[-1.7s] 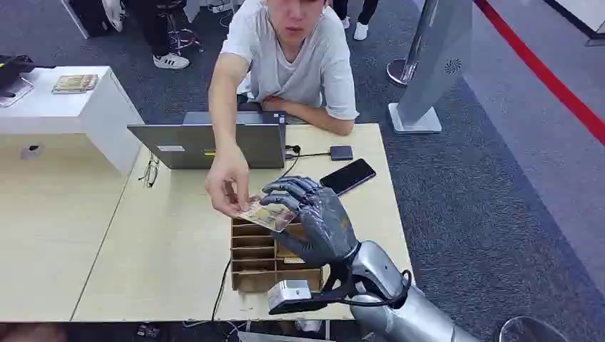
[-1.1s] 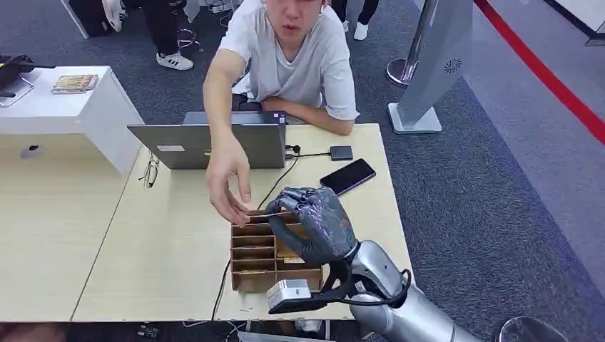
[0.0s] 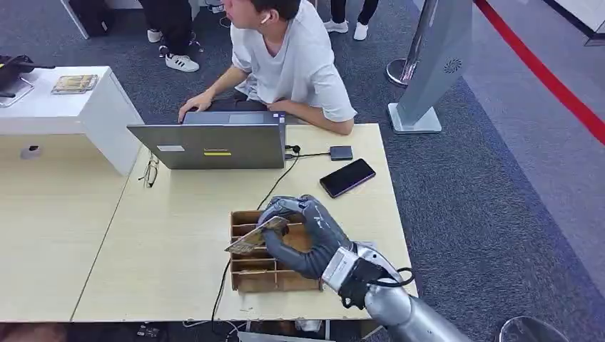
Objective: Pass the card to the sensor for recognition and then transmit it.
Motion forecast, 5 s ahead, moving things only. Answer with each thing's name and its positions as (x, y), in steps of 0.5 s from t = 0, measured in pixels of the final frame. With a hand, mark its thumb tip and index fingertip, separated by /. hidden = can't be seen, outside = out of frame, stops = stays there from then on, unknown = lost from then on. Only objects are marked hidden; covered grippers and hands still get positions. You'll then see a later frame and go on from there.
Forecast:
gold printed card: (256, 235) (264, 245) (271, 255) (273, 266) (265, 275) (262, 273) (262, 269) (263, 265) (280, 255) (292, 252) (302, 252)
robot hand: (266, 232)/(260, 223) (274, 240)/(268, 231) (282, 248)/(275, 240) (284, 258)/(276, 250) (276, 266)/(267, 259) (273, 264)/(263, 257) (273, 261)/(263, 253) (272, 258)/(264, 248) (288, 250)/(280, 238) (299, 247)/(293, 234) (309, 247)/(303, 235)
human hand on the left: (199, 111)/(180, 120) (199, 109)/(179, 115) (199, 108)/(179, 109) (212, 107)/(191, 105) (237, 106)/(216, 103) (242, 106)/(219, 106) (241, 105)/(219, 104) (241, 105)/(218, 103) stops

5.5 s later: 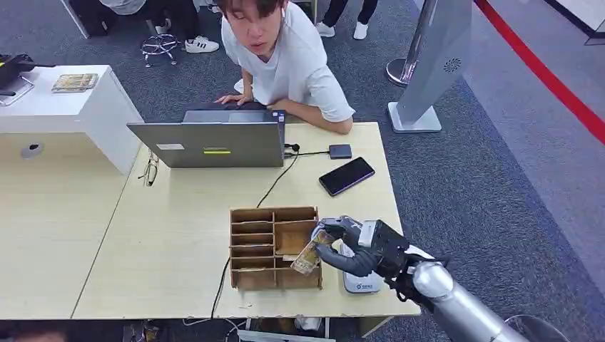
gold printed card: (312, 253) (339, 268) (366, 287) (365, 285) (364, 283) (364, 281) (365, 279) (364, 274) (363, 265) (363, 260) (366, 260)
robot hand: (318, 248)/(313, 236) (345, 264)/(339, 252) (372, 285)/(366, 273) (369, 283)/(364, 271) (366, 281)/(362, 269) (366, 280)/(363, 267) (367, 278)/(364, 266) (366, 273)/(365, 261) (365, 264)/(365, 253) (366, 259)/(366, 248) (370, 259)/(368, 248)

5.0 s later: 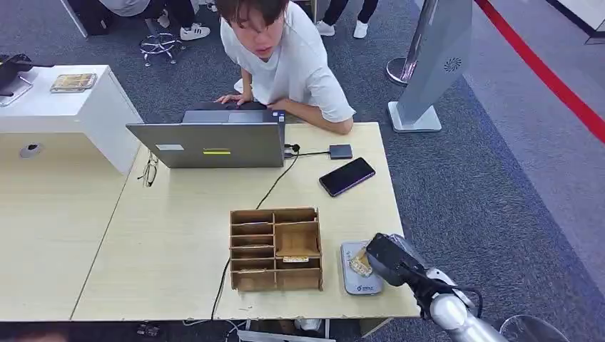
gold printed card: (366, 260) (365, 262) (363, 264) (362, 264) (357, 257) (346, 248) (338, 241) (328, 228) (312, 207) (302, 193) (292, 176)
robot hand: (370, 259)/(368, 248) (369, 261)/(367, 249) (368, 263)/(366, 250) (367, 263)/(365, 250) (361, 256)/(358, 245) (351, 249)/(350, 236) (342, 241)/(339, 228) (331, 228)/(328, 215) (316, 208)/(314, 193) (305, 193)/(303, 179) (295, 177)/(292, 162)
human hand on the left: (237, 104)/(214, 101) (237, 104)/(214, 101) (237, 104)/(214, 101) (237, 104)/(213, 102) (237, 104)/(214, 101) (237, 104)/(213, 101) (226, 96)/(204, 93) (197, 68)/(182, 64) (229, 78)/(218, 75) (260, 140)/(245, 141) (279, 166)/(261, 178)

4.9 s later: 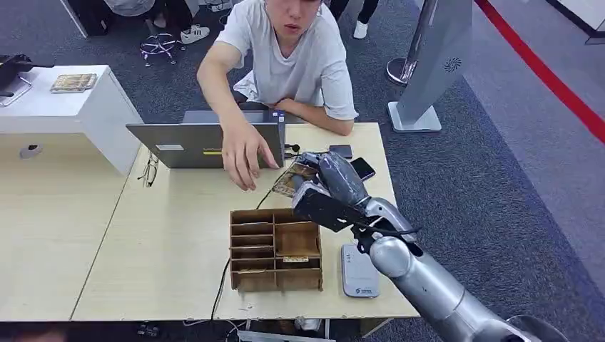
gold printed card: (294, 180) (286, 164) (279, 157) (231, 101) (189, 83) hidden hidden hidden hidden hidden hidden
robot hand: (297, 180)/(295, 164) (288, 165)/(283, 151) (281, 159)/(277, 145) (267, 172)/(274, 119) (265, 190)/(275, 119) (273, 211)/(275, 139) (281, 233)/(277, 167) (285, 235)/(272, 179) (289, 244)/(271, 188) (297, 242)/(275, 191) (304, 240)/(282, 194)
human hand on the left: (278, 167)/(258, 177) (281, 162)/(275, 184) (278, 149)/(269, 169) (235, 104)/(216, 94) (194, 87)/(172, 75) (210, 98)/(196, 101) (258, 107)/(251, 111) (243, 111)/(237, 116) stops

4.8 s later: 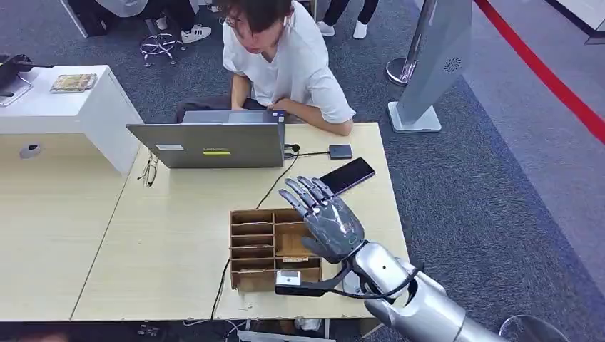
gold printed card: (297, 221) (297, 221) (297, 221) (297, 221) (297, 221) (297, 221) (299, 223) (302, 224) (304, 222) (302, 215) (291, 197)
robot hand: (303, 240)/(280, 192) (306, 239)/(286, 198) (309, 238)/(291, 203) (311, 237)/(296, 207) (313, 235)/(300, 208) (314, 233)/(303, 212) (313, 231)/(306, 216) (312, 227)/(304, 216) (308, 222)/(299, 210) (304, 214)/(293, 203) (293, 195)/(281, 185)
human hand on the left: (244, 111)/(238, 116) (244, 111)/(238, 116) (244, 111)/(238, 116) (244, 111)/(238, 116) (244, 111)/(238, 116) (244, 111)/(238, 116) (244, 111)/(238, 116) (247, 110)/(241, 115) (254, 107)/(248, 112) (252, 98)/(249, 109) (246, 60)/(246, 85)
human hand on the right: (271, 105)/(268, 110) (271, 105)/(268, 110) (271, 105)/(268, 110) (271, 105)/(268, 110) (271, 105)/(268, 110) (271, 105)/(268, 110) (271, 105)/(268, 110) (270, 104)/(266, 109) (265, 103)/(262, 108) (257, 98)/(254, 107) (258, 95)/(254, 104)

